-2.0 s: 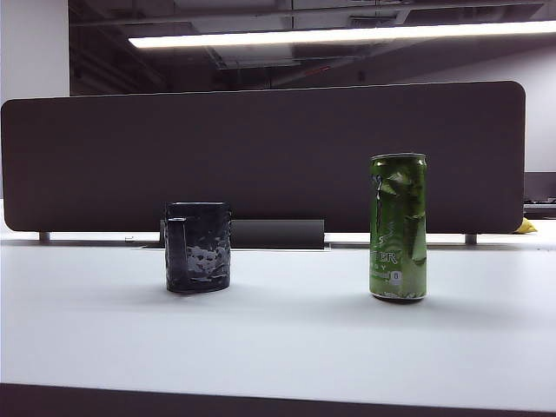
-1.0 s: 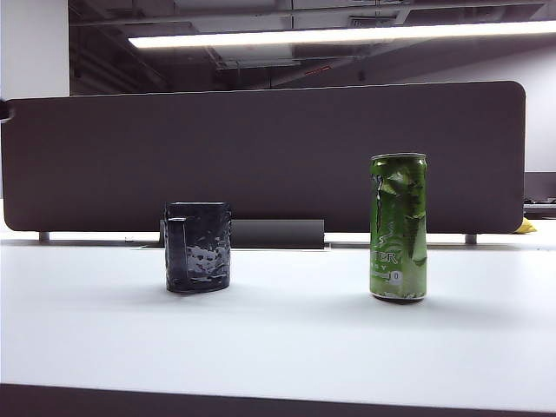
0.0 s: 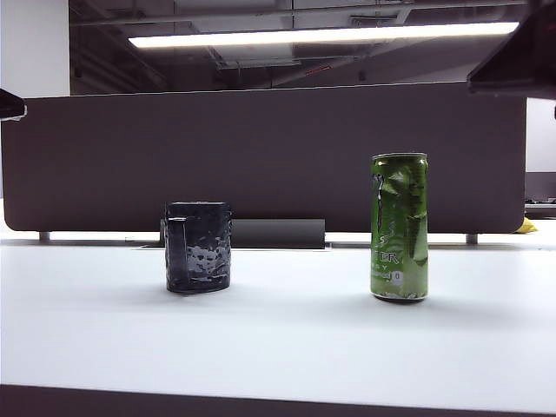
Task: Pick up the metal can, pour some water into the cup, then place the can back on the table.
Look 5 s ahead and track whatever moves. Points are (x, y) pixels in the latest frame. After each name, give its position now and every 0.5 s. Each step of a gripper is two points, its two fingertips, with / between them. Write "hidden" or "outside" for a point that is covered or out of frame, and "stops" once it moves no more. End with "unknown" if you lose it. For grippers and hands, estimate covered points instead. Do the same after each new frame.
robot's right gripper: (466, 78)/(554, 106) (389, 135)/(468, 150) (352, 167)/(430, 179) (353, 189)/(429, 199) (343, 209)/(415, 216) (343, 214)/(414, 219) (343, 215)/(415, 221) (351, 221)/(414, 225) (361, 222)/(405, 225) stops

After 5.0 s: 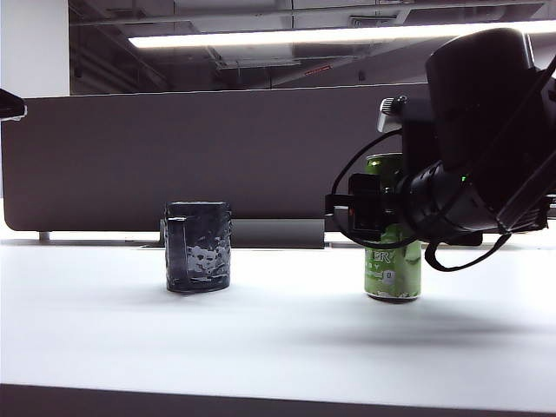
green metal can: (393, 228) (392, 228) (392, 227) (369, 208) (330, 181) (293, 170) (267, 169) (262, 171) (257, 173) (255, 175) (255, 180)
robot's right gripper: (359, 222)/(407, 225) (365, 222)/(402, 224) (365, 221)/(401, 222) (346, 206)/(381, 207) (306, 180)/(338, 180) (267, 156)/(296, 153) (241, 171)/(268, 165) (239, 178)/(263, 167) (233, 180)/(256, 168) (232, 184)/(253, 169) (234, 192)/(253, 175)

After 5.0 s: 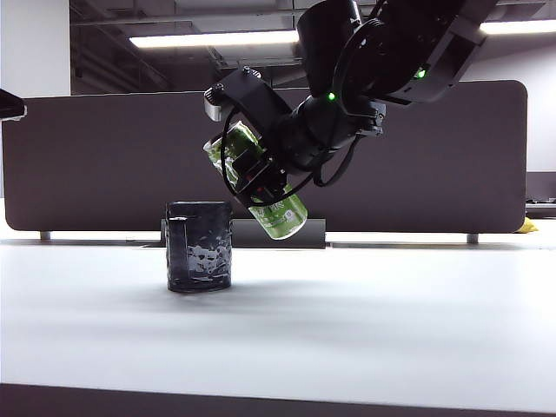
green metal can: (255, 180) (255, 179) (255, 179) (255, 174) (249, 163) (251, 169) (254, 169) stops
robot's left gripper: (21, 109)/(21, 109) (20, 109)/(20, 109) (8, 113)/(8, 113) outside stops
robot's right gripper: (234, 192)/(253, 175) (235, 193)/(252, 174) (236, 194)/(251, 173) (237, 190)/(250, 167) (231, 180)/(243, 156) (235, 187)/(245, 162) (239, 189)/(247, 163) stops

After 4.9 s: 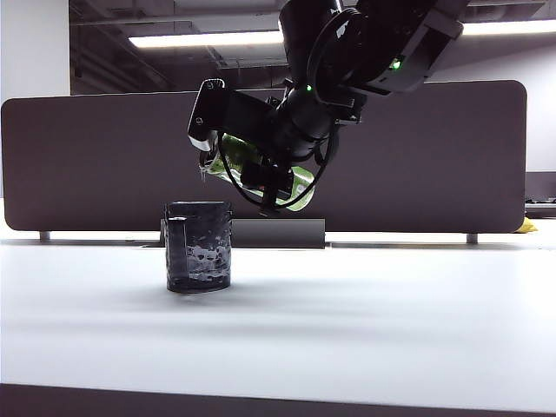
green metal can: (256, 170) (256, 170) (256, 170) (255, 171) (255, 168) (258, 161) (259, 146) (272, 142) (286, 150) (324, 181) (352, 204)
robot's right gripper: (242, 189)/(248, 162) (242, 189)/(249, 162) (242, 189)/(248, 162) (240, 189)/(246, 162) (241, 188)/(249, 161) (241, 177)/(255, 155) (239, 158)/(259, 142) (247, 144)/(272, 136) (263, 154)/(289, 152) (301, 173)/(327, 177) (325, 199)/(353, 203)

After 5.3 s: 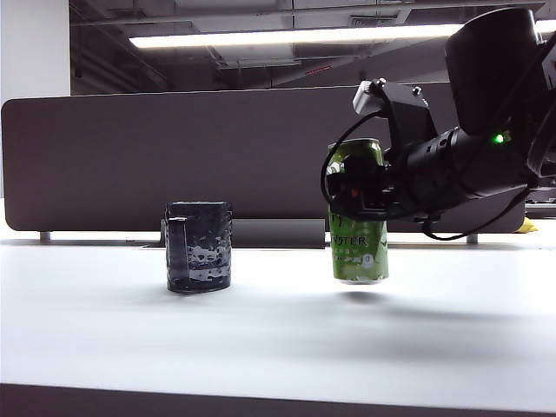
green metal can: (358, 211) (353, 226) stops
robot's right gripper: (329, 208)/(357, 209) (326, 221)/(354, 222) (318, 223)/(355, 225) (311, 190)/(368, 197) (326, 57)/(385, 75) outside outside outside outside outside outside

